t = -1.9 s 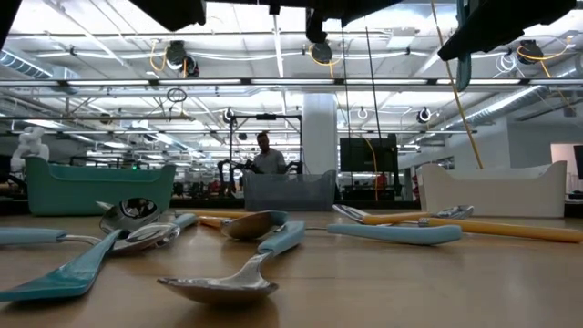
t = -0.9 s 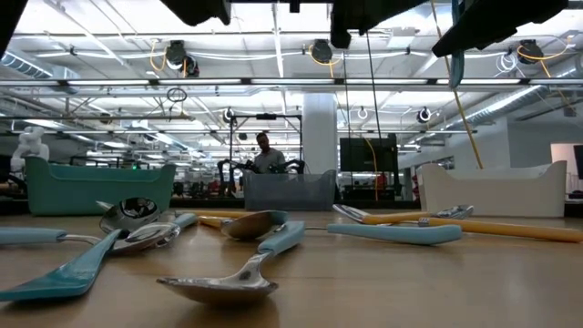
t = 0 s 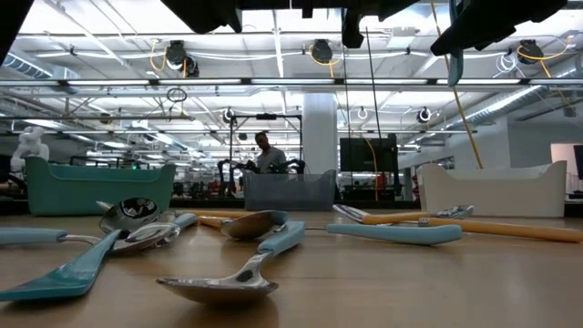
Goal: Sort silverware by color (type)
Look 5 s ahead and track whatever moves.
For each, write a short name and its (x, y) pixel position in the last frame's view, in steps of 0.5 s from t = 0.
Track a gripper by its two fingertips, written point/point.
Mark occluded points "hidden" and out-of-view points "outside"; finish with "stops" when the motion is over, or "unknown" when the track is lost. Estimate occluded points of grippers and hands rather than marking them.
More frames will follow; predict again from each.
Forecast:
teal spoon: (455, 17) (454, 16) (407, 15) (394, 20) (380, 26) (369, 31) (370, 31) (374, 26) (375, 29) (384, 35) (388, 102)
robot's left gripper: outside outside outside (366, 20)/(367, 19) (370, 23)/(371, 22) (364, 31)/(365, 30) (371, 26)/(372, 24) (374, 19)/(375, 17) (375, 22)/(377, 18) (385, 46)/(404, 31) (376, 79)/(396, 74)
robot's right gripper: (439, 47)/(434, 51) (444, 48)/(434, 59) (417, 44)/(417, 50) (407, 42)/(415, 38) (400, 66)/(412, 50) (398, 73)/(407, 51) (399, 75)/(405, 52) (400, 70)/(403, 58) (401, 66)/(402, 65) (405, 61)/(405, 61) (415, 36)/(415, 36)

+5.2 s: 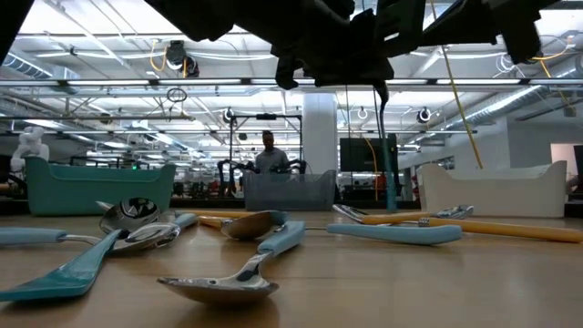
teal spoon: (385, 144) (344, 141) (418, 33) (491, 13) (504, 13) (502, 19) (516, 17) (517, 12) (547, 5) hidden (468, 22)
robot's left gripper: (380, 76)/(392, 73) (385, 77)/(386, 77) outside outside outside outside outside outside outside outside outside
robot's right gripper: (418, 41)/(418, 41) (435, 66)/(435, 66) (454, 36)/(454, 36) outside outside/(447, 26) outside/(467, 47) (524, 21)/(491, 39) outside outside (513, 13)/(495, 23) (495, 47)/(483, 53)

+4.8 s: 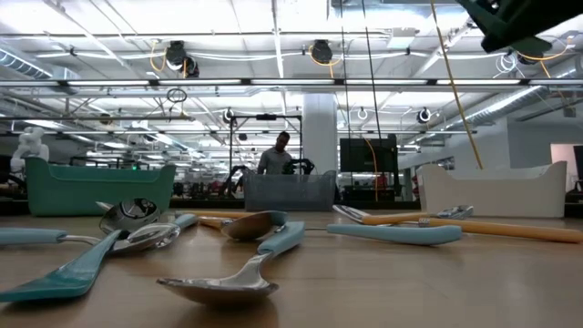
teal spoon: (483, 15) (446, 34) (411, 62) (426, 104) (445, 119) (463, 128) (480, 147) (490, 159) (495, 167) (496, 173) (495, 179)
robot's left gripper: outside outside outside outside (311, 15)/(313, 2) (314, 26)/(318, 16) (315, 25)/(318, 15) (315, 25)/(318, 14) (320, 18)/(325, 5) stops
robot's right gripper: (502, 40)/(488, 47) (486, 65)/(477, 69) (458, 96)/(453, 96) (459, 129)/(457, 127) (488, 128)/(490, 125) (502, 138)/(503, 133) (525, 152)/(526, 147) (526, 159)/(528, 154) (526, 166)/(527, 161) stops

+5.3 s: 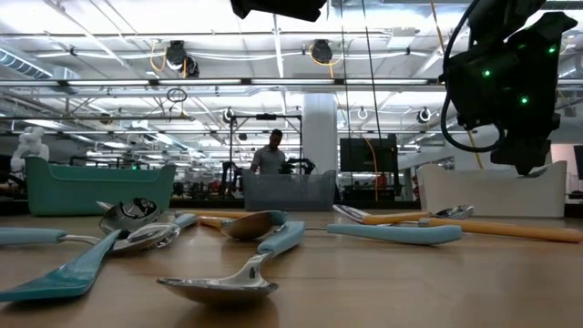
robot's left gripper: (320, 17)/(324, 5) (320, 18)/(324, 5) (320, 18)/(324, 5) (312, 30)/(315, 20) (252, 101)/(254, 101) (239, 120)/(240, 121) (226, 147)/(230, 151) (217, 166)/(222, 170) (217, 192)/(219, 199) (208, 222)/(210, 230) (210, 223)/(212, 231)
robot's right gripper: (524, 168)/(526, 160) (494, 151)/(496, 144) (466, 148)/(466, 142) (455, 154)/(452, 150) (439, 145)/(434, 143) (439, 145)/(433, 143) (432, 142)/(426, 139) (430, 141)/(423, 137) (423, 137)/(416, 134) stops

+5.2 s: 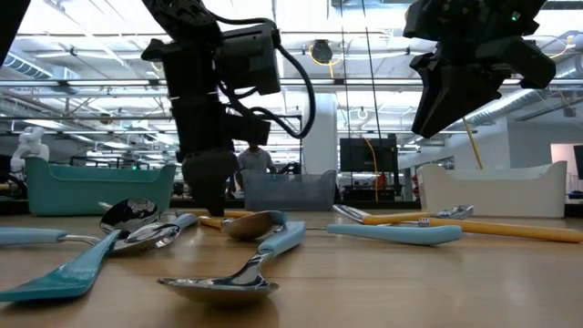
yellow-handled spoon: (178, 211) (182, 211) (187, 211) (191, 210) (190, 210) (187, 211) (186, 211) (186, 211) (186, 211) (188, 199) (186, 165)
robot's left gripper: (221, 217)/(222, 224) (230, 216)/(230, 223) (241, 215)/(241, 217) (239, 216)/(239, 217) (239, 216)/(239, 217) (238, 204)/(238, 207) (218, 202)/(213, 209) (197, 232)/(194, 239) (202, 233)/(201, 234) (218, 197)/(218, 198) (203, 178)/(202, 179)

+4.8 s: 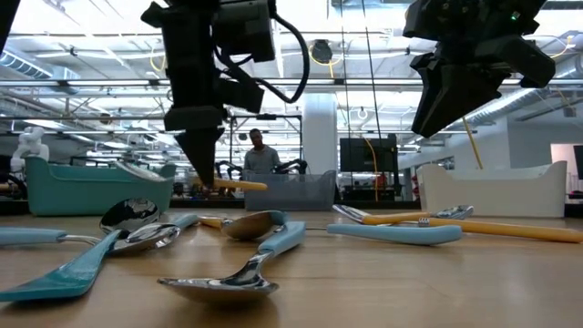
yellow-handled spoon: (189, 179) (181, 143) (173, 108) (170, 108) (146, 134) (130, 125) (130, 126) (126, 156) (114, 171) (110, 179) (108, 183)
robot's left gripper: (210, 183)/(210, 184) (197, 155)/(197, 156) (196, 110)/(196, 110) (193, 108)/(194, 109) (165, 136)/(166, 138) (155, 119)/(156, 120) (152, 122)/(154, 123) (145, 150)/(148, 151) (131, 163)/(134, 165) (123, 176)/(126, 177) (115, 185)/(123, 188)
robot's right gripper: (423, 136)/(416, 133) (421, 135)/(414, 132) (354, 54)/(354, 65) (351, 71)/(350, 80) (366, 80)/(363, 88) (396, 48)/(389, 58) (410, 40)/(401, 50) (407, 63)/(396, 65) (407, 101)/(397, 99) (406, 101)/(397, 99) (396, 106)/(388, 103)

